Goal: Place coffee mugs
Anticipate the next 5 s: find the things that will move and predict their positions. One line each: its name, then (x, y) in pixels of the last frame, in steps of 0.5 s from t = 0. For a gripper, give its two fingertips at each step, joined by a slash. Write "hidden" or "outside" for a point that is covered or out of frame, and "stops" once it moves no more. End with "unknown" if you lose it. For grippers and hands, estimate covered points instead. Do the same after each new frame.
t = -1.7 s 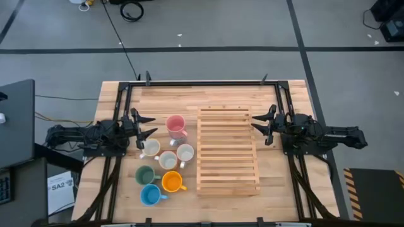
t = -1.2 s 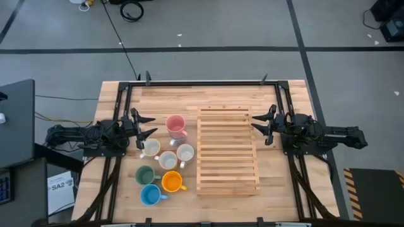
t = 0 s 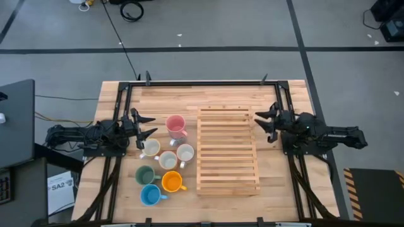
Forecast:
robot's right gripper: (255, 118)/(255, 112) (263, 107)/(263, 100) (226, 97)/(228, 92) (197, 113)/(199, 108) (182, 133)/(183, 127) (181, 132)/(184, 126) (183, 135)/(186, 130) (183, 137)/(187, 132) (183, 136)/(186, 132) (183, 135)/(184, 134) (181, 133)/(182, 132)

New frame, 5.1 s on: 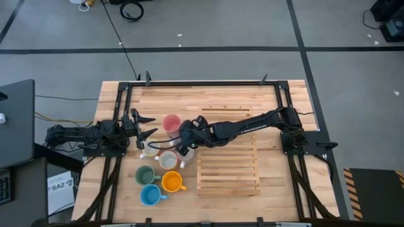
pink mug: (173, 126) (177, 118) (194, 109) (217, 103) (226, 107) (235, 110) (239, 110) stops
robot's right gripper: (181, 133)/(182, 131) (182, 127)/(183, 126) (202, 115)/(203, 114) (233, 114)/(235, 112) (244, 119)/(245, 118) (247, 119)/(248, 117) (245, 118)/(246, 117) (245, 121)/(246, 120) (245, 122)/(246, 119) (243, 127)/(247, 121) (243, 129)/(247, 120)

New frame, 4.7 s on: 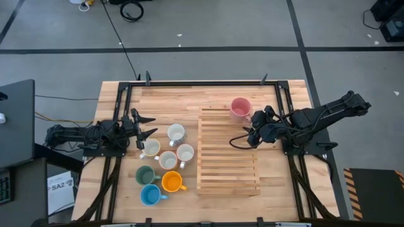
robot's left gripper: (156, 120)/(158, 129) (155, 119)/(157, 128) (155, 118)/(156, 126) (161, 122)/(162, 131) (165, 131)/(168, 137) (166, 142)/(172, 147) (168, 142)/(174, 147) (167, 139)/(172, 144) (168, 140)/(170, 142) stops
robot's right gripper: (243, 128)/(247, 120) (245, 132)/(248, 124) (247, 137)/(250, 129) (252, 145)/(256, 138) stops

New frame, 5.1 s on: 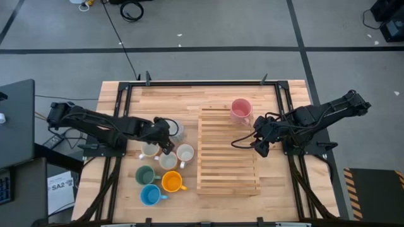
white mug with blue pattern: (174, 131) (178, 121) (187, 112) (203, 106) (209, 107) (211, 108) (215, 112) stops
robot's left gripper: (168, 137)/(170, 139) (170, 128)/(172, 130) (177, 113)/(179, 116) (195, 109)/(196, 112) (199, 111)/(200, 114) (202, 114)/(204, 117) (204, 114)/(205, 117) (204, 114)/(205, 118) (203, 112)/(206, 120) (198, 114)/(201, 121) (191, 112)/(194, 120)

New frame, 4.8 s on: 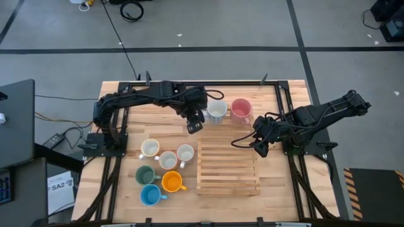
yellow mug: (173, 182) (173, 182) (173, 182) (173, 182) (173, 182) (173, 182) (173, 182) (173, 182) (174, 184) (178, 189) (182, 195)
robot's left gripper: (196, 114)/(199, 121) (181, 113)/(184, 122) (171, 128)/(172, 138) (166, 147)/(168, 157) (157, 165)/(161, 174) (162, 172)/(167, 179) (162, 173)/(168, 179) (163, 173)/(168, 179) (166, 176)/(168, 178) (166, 180)/(167, 181) (175, 187)/(176, 188)
robot's right gripper: (250, 145)/(253, 138) (249, 145)/(253, 138) (249, 145)/(252, 138) (249, 145)/(252, 138) (244, 149)/(247, 142) (243, 157)/(245, 149) (242, 160)/(243, 153) (242, 160)/(243, 153) (242, 160)/(243, 153) (242, 160)/(243, 153) (238, 162)/(239, 154)

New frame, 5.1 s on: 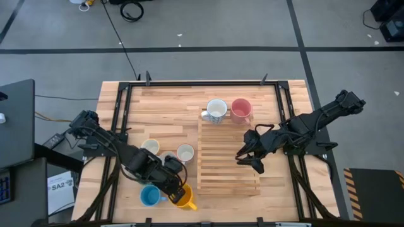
yellow mug: (182, 196) (188, 181) (194, 167) (197, 157) (197, 155) (196, 154) (196, 155) (197, 155) (200, 155) (210, 150) (225, 142)
robot's left gripper: (177, 188)/(178, 188) (184, 168)/(185, 169) (187, 152)/(188, 152) (188, 150)/(189, 151) (188, 150)/(189, 150) (187, 149)/(188, 150) (187, 150)/(189, 151) stops
robot's right gripper: (237, 164)/(237, 156) (226, 177)/(223, 165) (214, 174)/(214, 162) (212, 163)/(213, 152) (207, 163)/(208, 154) (208, 159)/(208, 156) (207, 159)/(208, 157) (208, 159)/(208, 156) (211, 159)/(211, 157) (217, 155)/(218, 153) (237, 149)/(238, 147)

